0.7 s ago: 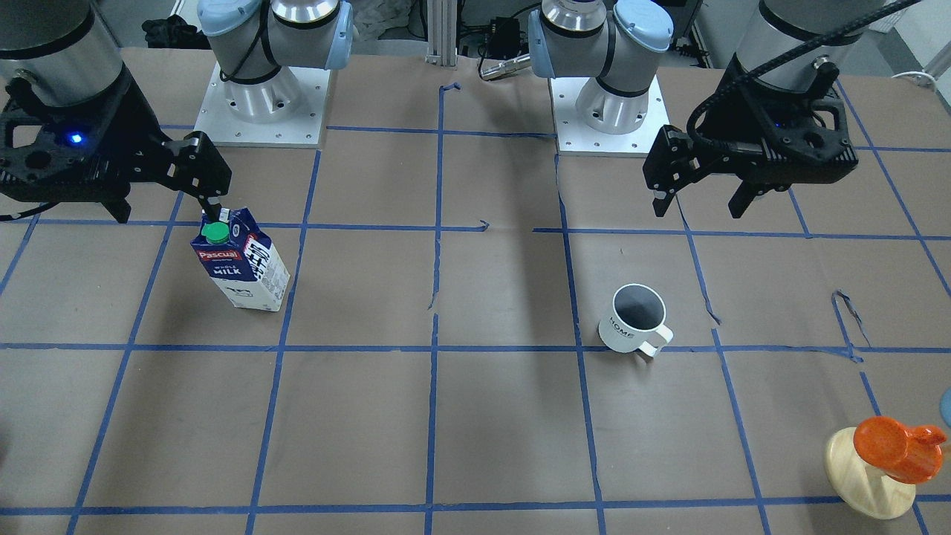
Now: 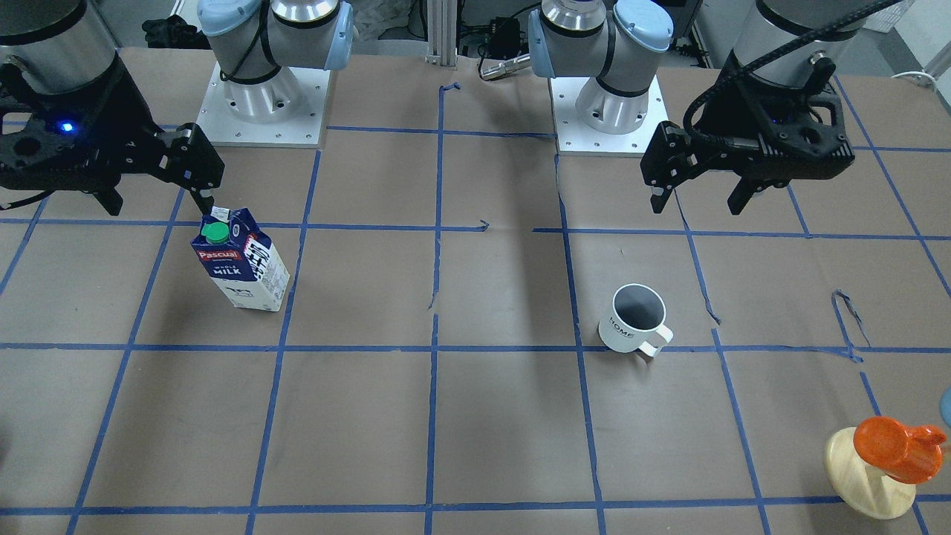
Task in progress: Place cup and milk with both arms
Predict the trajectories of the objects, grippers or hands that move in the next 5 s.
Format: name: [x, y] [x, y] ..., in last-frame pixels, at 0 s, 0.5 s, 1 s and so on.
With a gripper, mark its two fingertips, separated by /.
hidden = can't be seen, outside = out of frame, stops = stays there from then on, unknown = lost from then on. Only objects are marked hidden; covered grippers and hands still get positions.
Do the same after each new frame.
white mug: [635, 320] [635, 320] [635, 320] [635, 320] [635, 320] [635, 320] [635, 320] [623, 321] [610, 324] [582, 328] [499, 339]
robot's left gripper: [729, 209]/[659, 209] [727, 209]/[656, 209] [726, 210]/[655, 209] [726, 210]/[655, 209] [725, 221]/[652, 222] [686, 280]/[623, 281] [642, 308]/[589, 309] [628, 311]/[583, 313] [602, 314]/[597, 314] [552, 320]/[549, 321] [472, 325]/[468, 325]

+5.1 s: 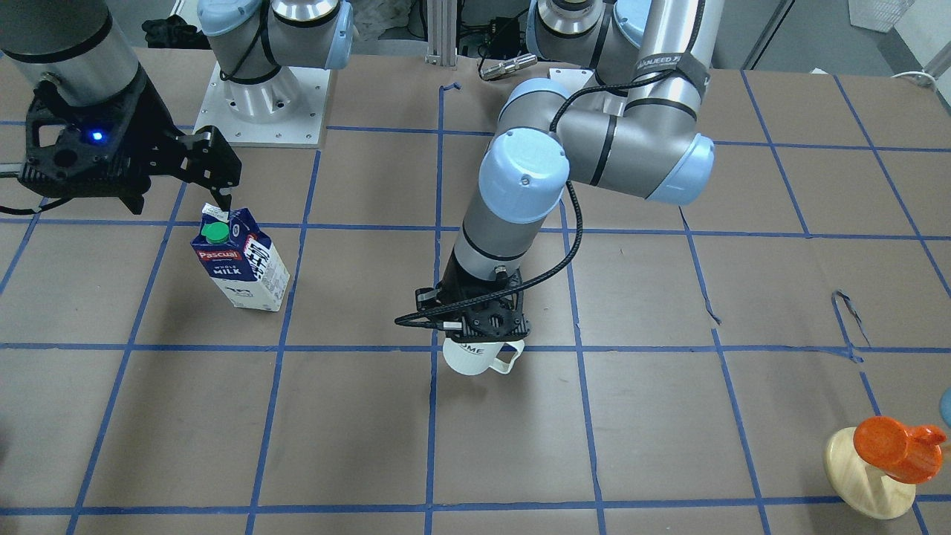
white mug: [478, 342] [455, 353] [443, 360] stops
blue and white milk carton: [242, 262] [242, 262] [242, 262] [242, 262] [238, 269] [235, 275] [241, 286] [304, 318] [362, 348] stops
robot's left gripper: [457, 331]/[454, 331] [419, 352]/[415, 352] [424, 360]/[417, 360] [489, 359]/[443, 363] [643, 306]/[573, 305] [712, 185]/[633, 185] [708, 204]/[630, 202] stops
robot's right gripper: [225, 205]/[143, 208] [245, 204]/[172, 209] [254, 220]/[190, 223] [264, 229]/[206, 229] [253, 234]/[219, 234] [242, 239]/[217, 238] [237, 260]/[212, 259] [309, 309]/[283, 307] [379, 315]/[354, 313] [382, 317]/[357, 316] [385, 316]/[340, 315]

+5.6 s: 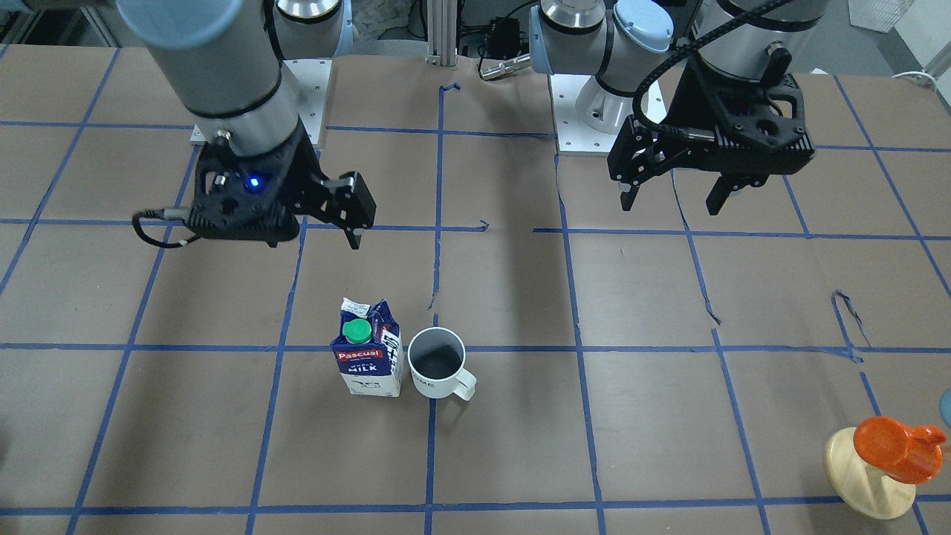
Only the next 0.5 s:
robot's right gripper: [357, 249]/[283, 246] [321, 172]/[243, 166]

